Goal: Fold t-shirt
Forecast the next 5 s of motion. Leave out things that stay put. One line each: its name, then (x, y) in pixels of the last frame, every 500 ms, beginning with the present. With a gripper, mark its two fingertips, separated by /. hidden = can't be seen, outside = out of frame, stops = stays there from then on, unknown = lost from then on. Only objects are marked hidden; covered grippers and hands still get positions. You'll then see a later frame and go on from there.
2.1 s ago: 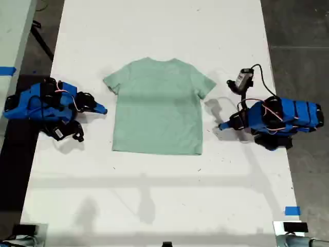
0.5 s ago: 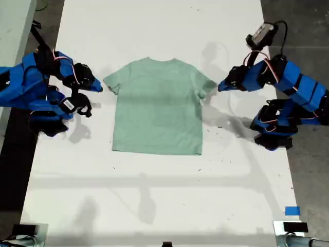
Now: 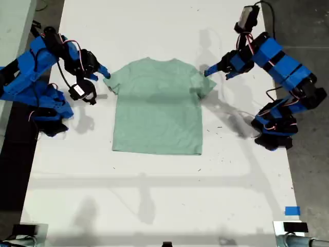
mint green t-shirt: (159, 104) (159, 104) (169, 104) (163, 105) (162, 105) (162, 105) (162, 105) (157, 103) (153, 102) stops
robot's left gripper: (99, 80)/(107, 78) (98, 78)/(106, 77) (99, 79)/(107, 78) (104, 79)/(111, 78) (103, 78)/(111, 77) (111, 74)/(120, 72) (120, 78)/(129, 78) (118, 73)/(119, 73) (129, 51)/(129, 51) (158, 63)/(161, 62) (150, 72)/(159, 75)
robot's right gripper: (227, 77)/(210, 74) (218, 84)/(204, 83) (220, 82)/(220, 82) (185, 68)/(185, 68) (173, 82)/(166, 80) (190, 72)/(177, 69) (195, 86)/(185, 85) (210, 89)/(201, 88) (216, 94)/(208, 92) (217, 105)/(210, 104) (214, 120)/(211, 119)

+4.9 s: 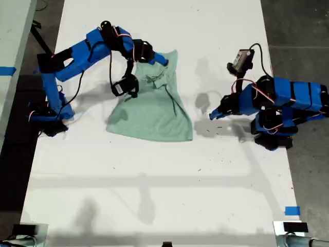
robot's left gripper: (156, 63)/(165, 65) (122, 110)/(131, 113) (112, 121)/(121, 124) (103, 120)/(112, 123) (105, 123)/(115, 126) (105, 125)/(115, 128) (114, 125)/(122, 127) (113, 119)/(113, 119) (151, 133)/(152, 133) (150, 127)/(162, 133) (128, 143)/(141, 148)
robot's right gripper: (216, 117)/(212, 116) (210, 123)/(206, 123) (200, 124)/(187, 126) (200, 127)/(199, 127) (164, 124)/(164, 124) (162, 123)/(149, 124) (181, 124)/(169, 125) (192, 126)/(182, 127) (199, 126)/(190, 126) (203, 126)/(195, 126) (200, 131)/(193, 131)

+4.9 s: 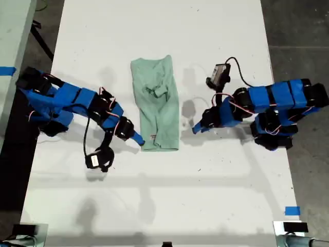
mint green t-shirt: (156, 102) (156, 102) (156, 102) (157, 105) (157, 110) (157, 115) (161, 103) (164, 90) (167, 81) stops
robot's left gripper: (129, 139)/(141, 143) (133, 141)/(146, 144) (139, 142)/(151, 145) (137, 137)/(137, 137) (131, 161)/(131, 161) (135, 146)/(135, 146) (145, 98)/(146, 98) (150, 83)/(159, 83) (128, 48)/(131, 47) (122, 75)/(122, 75) (108, 115)/(108, 115)
robot's right gripper: (201, 130)/(196, 129) (189, 132)/(173, 134) (184, 136)/(170, 138) (180, 139)/(180, 139) (182, 156)/(182, 156) (178, 136)/(177, 136) (175, 94)/(175, 94) (170, 82)/(165, 79) (197, 48)/(186, 39) (213, 74)/(204, 68) (226, 106)/(226, 106)

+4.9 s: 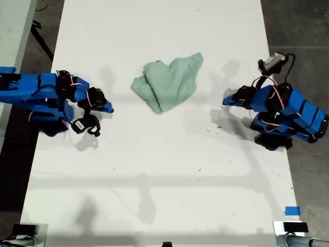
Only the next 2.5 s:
mint green t-shirt: (168, 82) (168, 82) (165, 83) (159, 86) (152, 91) (145, 103)
robot's left gripper: (112, 111)/(112, 111) (105, 116)/(105, 116) (103, 118)/(103, 118) (103, 118)/(103, 118) (103, 118)/(103, 118) (103, 121)/(103, 121)
robot's right gripper: (225, 102)/(225, 102) (215, 94)/(215, 94) (170, 72)/(170, 72) (156, 75)/(156, 75) (137, 110)/(137, 110) (148, 111)/(148, 111)

